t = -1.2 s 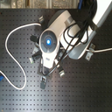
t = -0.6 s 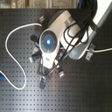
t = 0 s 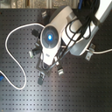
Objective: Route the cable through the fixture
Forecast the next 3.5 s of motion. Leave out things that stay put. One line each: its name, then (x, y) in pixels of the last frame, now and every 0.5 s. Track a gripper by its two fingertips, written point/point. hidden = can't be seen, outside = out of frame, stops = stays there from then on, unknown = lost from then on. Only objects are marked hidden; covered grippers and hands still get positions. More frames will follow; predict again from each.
white cable: (42, 48) (44, 47) (46, 47) (46, 47) (46, 47) (45, 47) (45, 47) (44, 47)
robot's right gripper: (53, 46)/(54, 45) (57, 46)/(58, 45) (63, 47)/(63, 46) (63, 47)/(64, 47) (63, 48)/(64, 48) (60, 48)/(60, 48) (59, 46)/(60, 46) (58, 43)/(59, 43)

